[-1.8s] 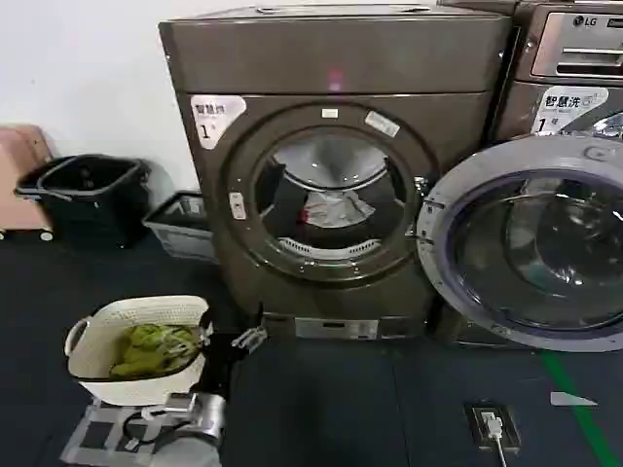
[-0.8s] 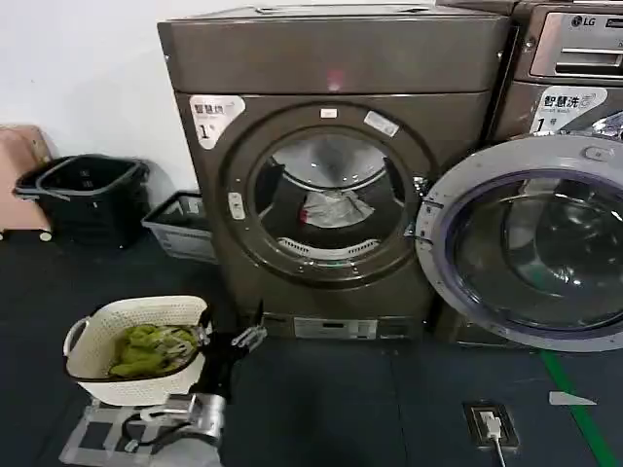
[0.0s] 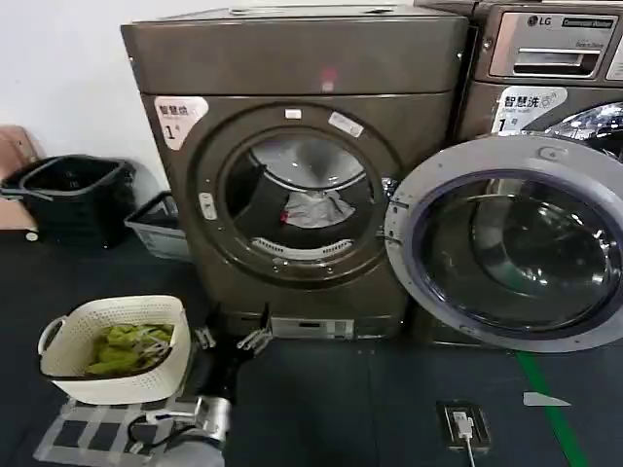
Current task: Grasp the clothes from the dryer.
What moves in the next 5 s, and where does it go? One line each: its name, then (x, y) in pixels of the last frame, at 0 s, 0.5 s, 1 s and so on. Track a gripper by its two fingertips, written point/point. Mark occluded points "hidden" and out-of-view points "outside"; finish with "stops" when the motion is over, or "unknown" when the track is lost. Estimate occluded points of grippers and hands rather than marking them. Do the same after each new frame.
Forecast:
gray garment with red trim: (316, 209) (306, 209) (303, 209) (301, 213) (302, 222) (304, 228) (303, 236) (301, 244) (301, 253) (301, 265) (301, 277)

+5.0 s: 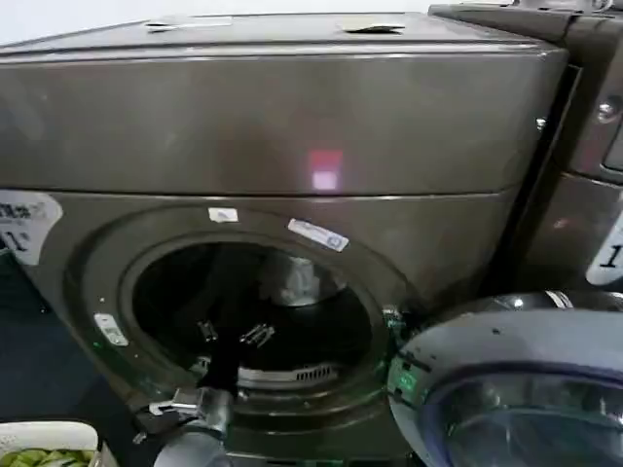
robot's left gripper: (235, 274)/(272, 276) (236, 274)/(273, 276) (231, 270)/(268, 272) (239, 251)/(273, 251) (247, 209)/(278, 208) (283, 193)/(309, 204) (303, 227)/(310, 252) (279, 254)/(274, 280) (271, 282)/(270, 286) (274, 287)/(274, 287) (305, 259)/(305, 259)

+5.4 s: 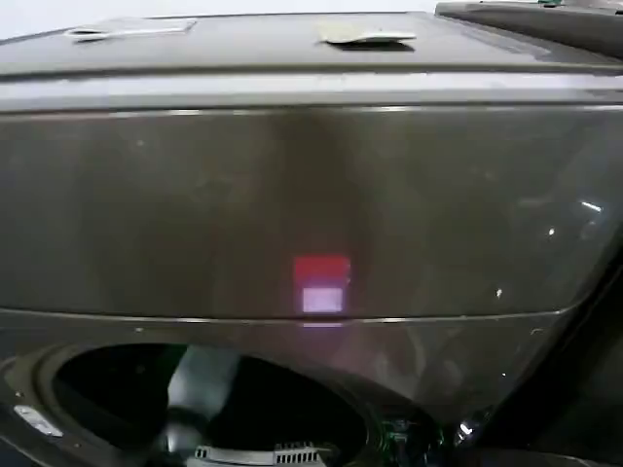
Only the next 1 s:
robot's left gripper: (318, 213)/(318, 213) (275, 188)/(275, 188) (258, 194)/(258, 194)

